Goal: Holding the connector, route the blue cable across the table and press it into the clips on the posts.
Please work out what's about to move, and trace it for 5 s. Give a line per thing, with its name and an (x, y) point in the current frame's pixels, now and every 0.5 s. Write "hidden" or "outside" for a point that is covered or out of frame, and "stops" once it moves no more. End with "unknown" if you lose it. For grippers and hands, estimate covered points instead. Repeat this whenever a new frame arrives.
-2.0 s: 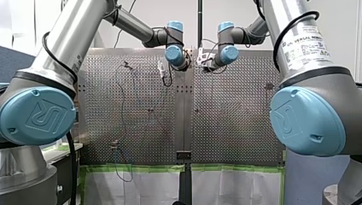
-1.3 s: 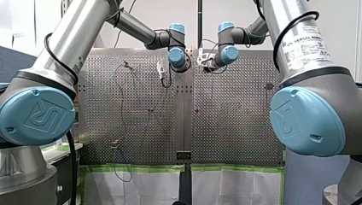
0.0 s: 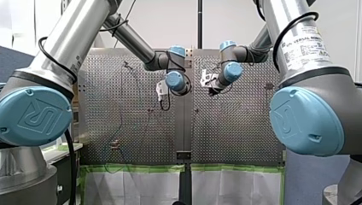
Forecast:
blue cable: (144, 106) (146, 106) (148, 106) (150, 106) (151, 106) (152, 105) stops
robot's left gripper: (184, 89) (184, 109) (186, 113) (188, 110) (190, 112) (191, 111) (191, 111) (186, 110) (184, 111) (187, 108) (200, 100)
robot's right gripper: (211, 92) (214, 97) (212, 109) (212, 108) (212, 112) (218, 110) (223, 109) (224, 110) stops

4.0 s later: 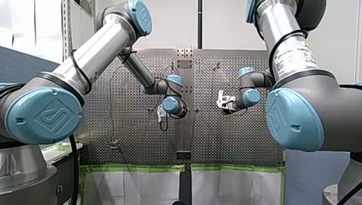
robot's left gripper: (184, 111) (187, 108) (200, 100) (207, 104) (210, 112) (214, 108) (213, 109) (213, 114) (212, 115) (212, 114) (212, 108)
robot's right gripper: (224, 111) (225, 112) (226, 111) (230, 111) (230, 110) (230, 110) (230, 110) (230, 110) (230, 110) (229, 109) (229, 100)

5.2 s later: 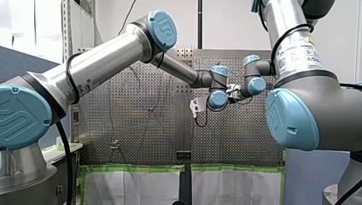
blue cable: (156, 103) (157, 101) (157, 98) (158, 97) (158, 95) stops
robot's left gripper: (212, 103) (209, 97) (211, 90) (211, 85) (213, 83) (214, 71) (211, 70) (211, 69) (207, 70) (206, 78) (207, 82)
robot's right gripper: (229, 100) (226, 89) (226, 75) (227, 71) (228, 65) (229, 62) (228, 63) (231, 65) stops

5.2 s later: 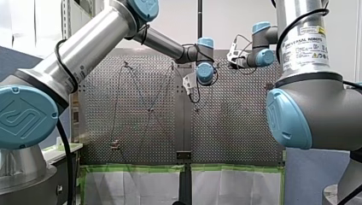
robot's left gripper: (208, 79) (214, 71) (212, 60) (199, 51) (195, 54) (194, 63) (191, 72) (187, 79) (181, 91) (176, 102) (175, 102)

